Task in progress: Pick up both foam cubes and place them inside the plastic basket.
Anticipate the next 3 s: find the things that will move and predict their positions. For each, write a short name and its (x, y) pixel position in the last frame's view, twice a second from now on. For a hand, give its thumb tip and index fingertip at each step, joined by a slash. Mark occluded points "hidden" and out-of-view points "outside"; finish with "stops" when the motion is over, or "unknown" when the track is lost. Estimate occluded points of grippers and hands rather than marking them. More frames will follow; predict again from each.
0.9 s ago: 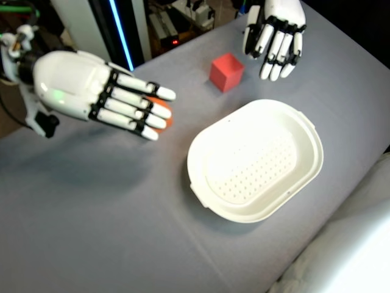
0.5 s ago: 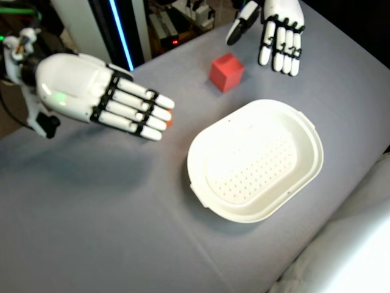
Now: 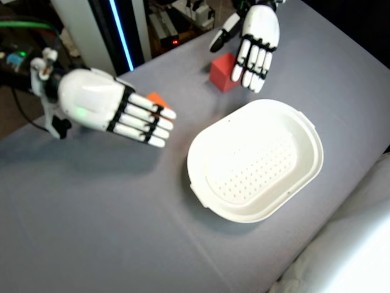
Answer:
red foam cube: (227, 72) (245, 83) (263, 94) (271, 111) (267, 126) stops
orange foam cube: (155, 113) (177, 119) (199, 126) (223, 136) (244, 146) (253, 149) (258, 150)
left robot hand: (135, 90)/(175, 116) (160, 103)/(196, 125) (184, 115)/(218, 135) (207, 123)/(244, 148) (206, 105)/(247, 138) (170, 62)/(209, 83) (148, 35)/(186, 50)
right robot hand: (212, 50)/(235, 80) (230, 67)/(254, 95) (248, 85)/(274, 110) (257, 100)/(293, 128) (260, 89)/(318, 117) (275, 45)/(352, 58) (284, 18)/(372, 23)

